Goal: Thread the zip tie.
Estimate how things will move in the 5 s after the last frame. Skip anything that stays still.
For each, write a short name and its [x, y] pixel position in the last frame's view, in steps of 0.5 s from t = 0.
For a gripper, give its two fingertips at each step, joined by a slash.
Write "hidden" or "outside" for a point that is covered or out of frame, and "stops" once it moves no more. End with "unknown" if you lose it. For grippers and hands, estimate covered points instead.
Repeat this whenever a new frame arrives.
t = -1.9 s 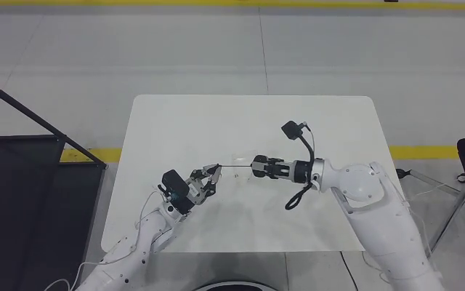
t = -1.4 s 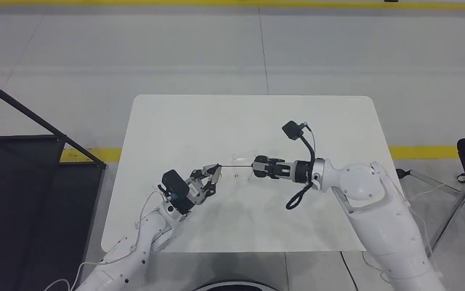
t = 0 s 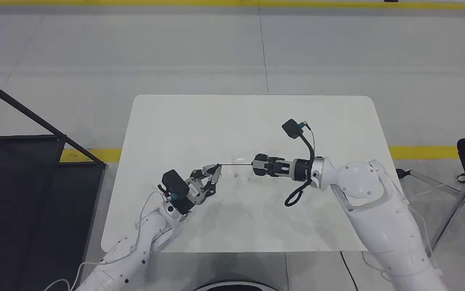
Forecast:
black zip tie: [237, 164] [236, 165] [237, 163] [237, 166] [237, 168] [238, 173] [242, 190] [239, 184] [241, 174] [241, 175] [239, 178]
robot's right gripper: [252, 163]/[252, 163] [251, 164]/[251, 164] [252, 163]/[252, 163] [251, 162]/[252, 162] [252, 170]/[253, 170] [252, 170]/[252, 170] [260, 189]/[260, 189] [255, 183]/[255, 183] [257, 176]/[257, 176] [257, 179]/[257, 179] [254, 186]/[254, 186]

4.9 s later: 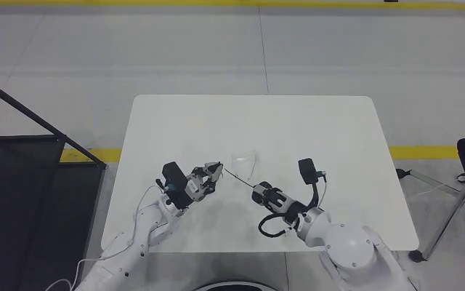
black zip tie: [240, 179] [237, 176] [236, 175] [235, 174] stops
robot's right gripper: [255, 186]/[255, 186] [252, 183]/[252, 183] [249, 181]/[249, 182] [249, 181]/[250, 181] stops

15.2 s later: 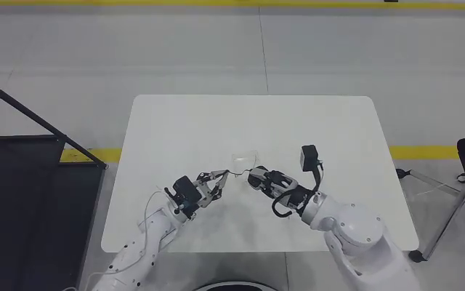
black zip tie: [227, 172] [227, 172] [226, 171] [221, 169] [219, 169] [222, 171] [223, 171] [222, 171] [224, 172] [226, 174] [233, 179]
robot's left gripper: [228, 169]/[228, 169] [229, 169]/[229, 169] [227, 167]/[227, 168] [220, 163]/[220, 163] [219, 162]/[219, 163] [223, 164]/[223, 164] [224, 165]/[225, 166] [220, 163]/[220, 163] [219, 163]/[219, 163] [226, 167]/[226, 167] [235, 175]/[236, 175]

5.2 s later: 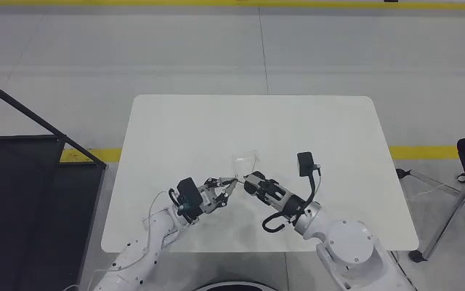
black zip tie: [236, 181] [230, 176] [225, 172] [224, 171] [214, 170] [207, 174] [195, 169] [186, 166] [185, 164] [182, 161] [165, 156]
robot's left gripper: [237, 177]/[237, 178] [232, 172]/[232, 172] [225, 165]/[225, 166] [224, 165]/[224, 165] [214, 164]/[215, 164] [208, 169]/[208, 169] [191, 159]/[191, 160] [185, 159]/[186, 160] [180, 154]/[180, 154] [181, 153]/[181, 154] [154, 144]/[154, 144]
robot's right gripper: [247, 176]/[247, 176] [247, 176]/[247, 176] [245, 177]/[246, 179] [243, 174]/[249, 182] [243, 173]/[254, 183] [237, 173]/[265, 190] [232, 174]/[266, 175] [223, 195]/[259, 177] [205, 218]/[230, 175] [200, 224]/[221, 178] [200, 223]/[215, 178]

